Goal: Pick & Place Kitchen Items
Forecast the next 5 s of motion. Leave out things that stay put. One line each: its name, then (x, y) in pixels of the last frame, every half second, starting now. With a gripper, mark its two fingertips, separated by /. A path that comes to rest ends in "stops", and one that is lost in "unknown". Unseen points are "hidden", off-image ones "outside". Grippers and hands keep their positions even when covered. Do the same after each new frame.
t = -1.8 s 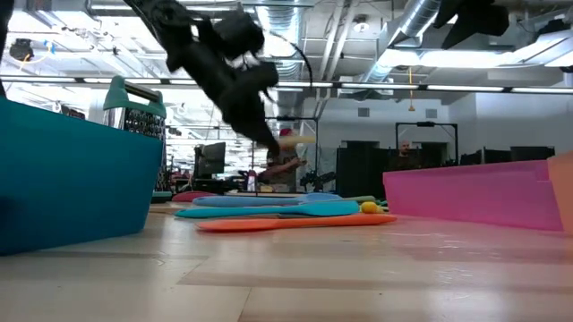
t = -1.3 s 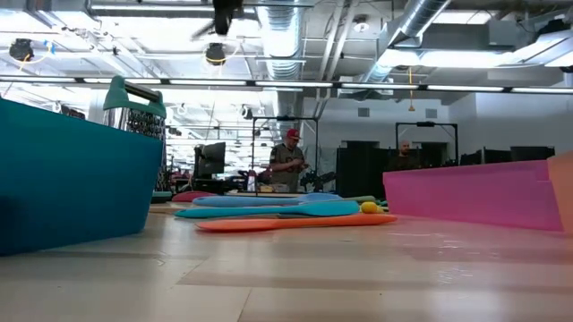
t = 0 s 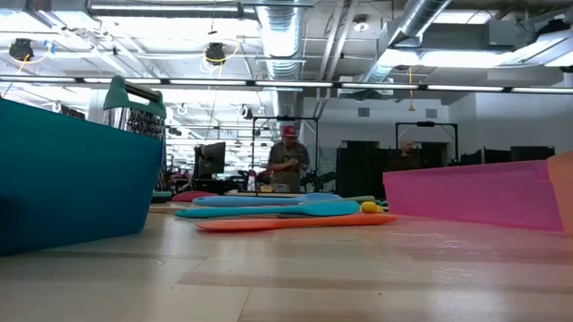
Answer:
wooden-handled knife: hidden hidden hidden hidden hidden hidden (441, 20) (475, 64) (489, 136) (492, 141) (495, 148)
robot's right gripper: outside outside outside outside outside outside outside (442, 20)/(440, 24) (447, 119)/(446, 121) (447, 124)/(447, 126) (449, 125)/(448, 127)

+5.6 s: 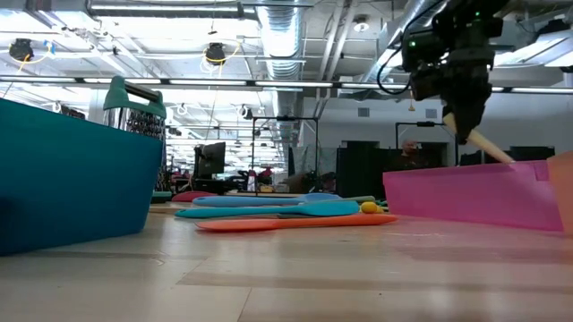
wooden-handled knife: (500, 156) (489, 162) (476, 166) (471, 174) hidden hidden hidden hidden hidden hidden hidden
robot's left gripper: outside outside outside outside outside outside (235, 22)/outside (261, 130)/(274, 120) (276, 169)/(290, 169) (283, 187)/(295, 190) (285, 206)/(296, 208)
robot's right gripper: (458, 143)/(457, 145) (445, 152)/(445, 154) (427, 152)/(427, 155) (420, 167)/(421, 169) (420, 178)/(421, 180) (419, 179)/(423, 182) (391, 86)/(393, 104) outside outside stops

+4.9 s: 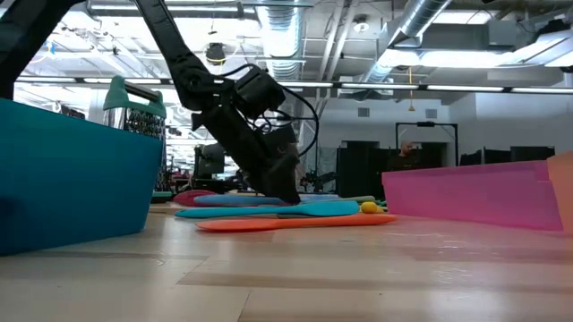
light blue silicone spoon: (269, 199) (269, 200) (273, 177) (275, 117) (252, 29) hidden hidden hidden hidden hidden hidden
robot's left gripper: (285, 204)/(297, 206) (286, 210)/(288, 210) (292, 186)/(292, 185) (300, 122)/(301, 121) (289, 21)/(289, 19) outside outside outside outside outside outside
robot's right gripper: outside outside outside outside outside/(443, 1) outside/(403, 20) outside/(360, 3) outside outside outside outside

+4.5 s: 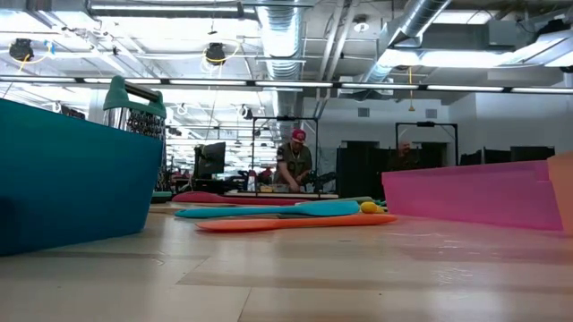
robot's left gripper: outside outside outside outside (120, 27)/(118, 23) outside outside outside outside outside outside

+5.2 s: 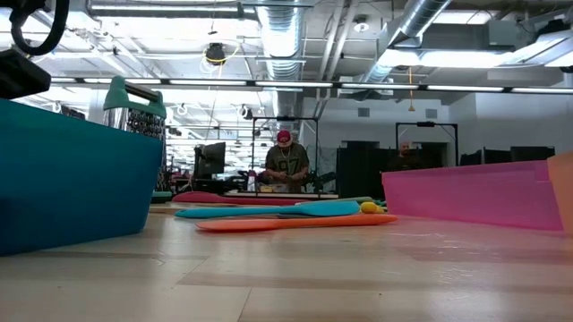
dark red slotted spoon: (236, 199) (236, 199) (236, 199) (236, 199) (236, 199) (236, 199) (236, 199) (236, 199) (235, 198) (236, 173) (244, 78)
robot's left gripper: outside outside (83, 5)/outside (208, 14)/outside (234, 71)/(233, 59) (243, 162)/(250, 160) (259, 179)/(267, 179) (263, 201)/(271, 201) (263, 209)/(264, 209) (270, 177)/(272, 177) (269, 35)/(269, 33)

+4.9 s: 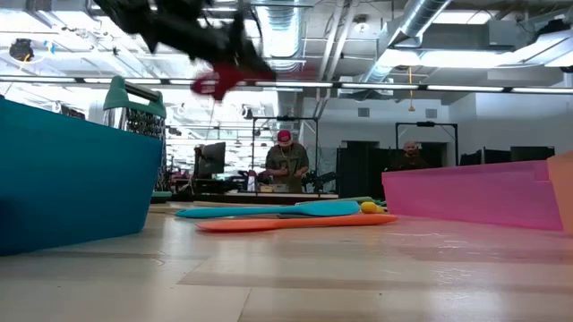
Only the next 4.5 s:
robot's left gripper: (276, 72)/(277, 70) outside outside outside outside outside outside outside outside outside

